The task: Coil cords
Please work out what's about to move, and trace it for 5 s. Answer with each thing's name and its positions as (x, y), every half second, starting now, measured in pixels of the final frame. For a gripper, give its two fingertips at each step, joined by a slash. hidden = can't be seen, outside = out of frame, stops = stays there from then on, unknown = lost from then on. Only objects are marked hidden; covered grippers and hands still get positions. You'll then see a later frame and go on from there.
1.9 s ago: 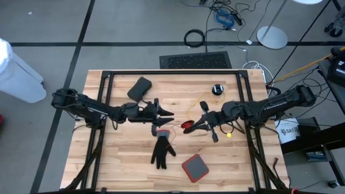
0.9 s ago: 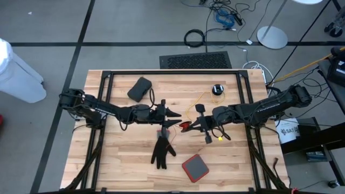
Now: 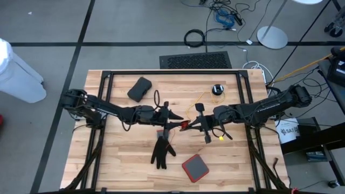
red wire spool: (184, 124) (185, 125) (185, 124) (185, 123) (185, 123) (185, 116) (183, 104) (183, 105) (184, 106) (185, 107) (185, 109)
robot's left gripper: (184, 118)/(184, 123) (186, 116)/(186, 121) (185, 116)/(186, 121) (186, 117)/(186, 119) (185, 118)/(185, 118) (184, 111)/(185, 111) (180, 99)/(180, 99) (179, 99)/(179, 99) (180, 101)/(180, 101) (182, 102)/(182, 102) (182, 104)/(182, 104)
robot's right gripper: (186, 128)/(186, 128) (187, 128)/(187, 128) (187, 128)/(187, 128) (187, 128)/(187, 128) (186, 127)/(186, 127) (188, 121)/(188, 118) (190, 119)/(190, 114) (176, 118)/(177, 114) (172, 116)/(173, 112) (171, 112)/(172, 110) (171, 111)/(171, 110)

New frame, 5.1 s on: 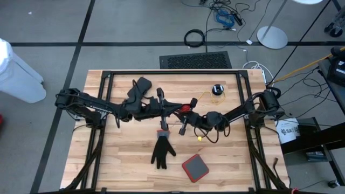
red wire spool: (185, 109) (185, 110) (185, 110) (185, 110) (186, 112) (185, 112) (185, 110) (184, 109) (182, 106) (179, 103) (177, 100)
robot's left gripper: (182, 105)/(182, 105) (182, 105)/(182, 105) (183, 105)/(183, 105) (183, 106)/(183, 106) (183, 108)/(183, 108) (183, 107)/(183, 107) (183, 107)/(183, 107) (182, 105)/(182, 105) (180, 104)/(180, 104) (176, 101)/(176, 101) (175, 96)/(175, 96)
robot's right gripper: (171, 111)/(171, 111) (173, 115)/(175, 111) (174, 115)/(176, 112) (171, 114)/(173, 110) (173, 115)/(174, 112) (173, 117)/(174, 113) (172, 113)/(173, 111) (174, 110)/(174, 110) (185, 107)/(185, 107) (194, 108)/(194, 108) (188, 114)/(188, 114)

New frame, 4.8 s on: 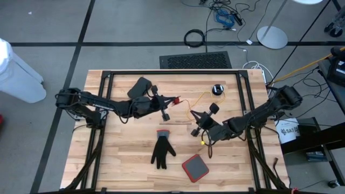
red wire spool: (176, 101) (178, 99) (181, 97) (182, 98) (183, 100) (183, 104) (184, 107) (184, 108) (183, 110) (182, 105) (183, 103)
robot's left gripper: (175, 97)/(175, 97) (177, 95)/(177, 95) (178, 92)/(178, 92) (178, 94)/(178, 94) (179, 96)/(179, 96) (179, 100)/(179, 100) (181, 103)/(181, 103) (182, 107)/(182, 107) (182, 108)/(182, 108) (180, 101)/(180, 101) (180, 99)/(180, 99)
robot's right gripper: (191, 111)/(191, 111) (185, 119)/(185, 119) (187, 119)/(187, 119) (190, 122)/(191, 121) (188, 124)/(191, 119) (189, 118)/(193, 113) (190, 113)/(194, 109) (190, 111)/(193, 109) (192, 111)/(192, 110) (185, 114)/(185, 114) (185, 111)/(185, 111)

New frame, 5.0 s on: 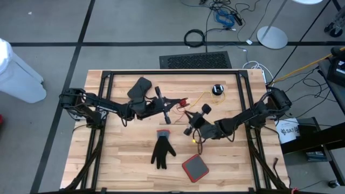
red wire spool: (183, 103) (182, 106) (181, 106) (180, 105) (180, 105) (180, 105) (180, 105) (180, 105) (182, 109) (183, 114) (183, 116)
robot's left gripper: (180, 99)/(180, 99) (180, 103)/(180, 103) (179, 101)/(179, 101) (178, 101)/(178, 101) (178, 101)/(178, 101) (178, 101)/(178, 101) (178, 101)/(178, 101) (179, 102)/(179, 102) (181, 105)/(181, 105) (182, 110)/(182, 110) (182, 112)/(182, 112)
robot's right gripper: (185, 111)/(185, 111) (197, 105)/(197, 105) (192, 114)/(192, 114) (184, 125)/(184, 125) (178, 140)/(178, 140) (178, 140)/(178, 138) (187, 135)/(189, 129) (190, 118)/(193, 114) (188, 112)/(190, 107) (187, 111)/(190, 106) (187, 109)/(189, 105)

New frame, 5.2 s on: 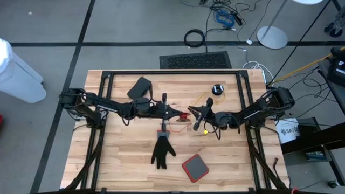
red wire spool: (183, 117) (181, 110) (180, 106) (182, 105) (180, 105) (178, 102) (179, 100) (182, 98) (184, 102) (185, 107) (185, 111)
robot's left gripper: (182, 112)/(182, 112) (179, 104)/(179, 104) (180, 101)/(180, 101) (181, 102)/(181, 102) (178, 101)/(178, 101) (177, 99)/(177, 99) (178, 98)/(178, 98) (179, 94)/(179, 94) (181, 98)/(181, 98) (183, 105)/(183, 105) (183, 107)/(183, 107)
robot's right gripper: (188, 108)/(189, 107) (189, 114)/(189, 114) (179, 118)/(179, 118) (186, 114)/(186, 114) (198, 113)/(198, 113) (190, 124)/(190, 124) (179, 133)/(179, 133) (179, 131)/(179, 130) (196, 126)/(199, 123) (195, 118)/(199, 115) (190, 117)/(193, 113)

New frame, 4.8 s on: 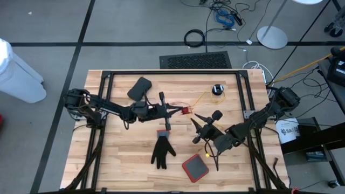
red wire spool: (185, 110) (185, 111) (185, 110) (184, 104) (184, 102) (183, 102) (184, 103) (184, 105) (184, 107) (184, 110) (184, 112)
robot's left gripper: (183, 107)/(183, 107) (183, 108)/(183, 108) (183, 106)/(183, 106) (181, 100)/(181, 100) (181, 100)/(181, 100) (181, 100)/(181, 101) (182, 102)/(183, 103) (183, 103)/(183, 104) (184, 105)/(184, 107) (184, 108)/(184, 109) (184, 110)/(184, 110)
robot's right gripper: (192, 118)/(194, 114) (189, 117)/(193, 113) (187, 115)/(191, 110) (187, 104)/(191, 100) (184, 101)/(187, 98) (185, 101)/(186, 99) (186, 102)/(187, 101) (185, 104)/(186, 103) (184, 107)/(185, 106) (184, 110)/(185, 108) (184, 112)/(185, 111)

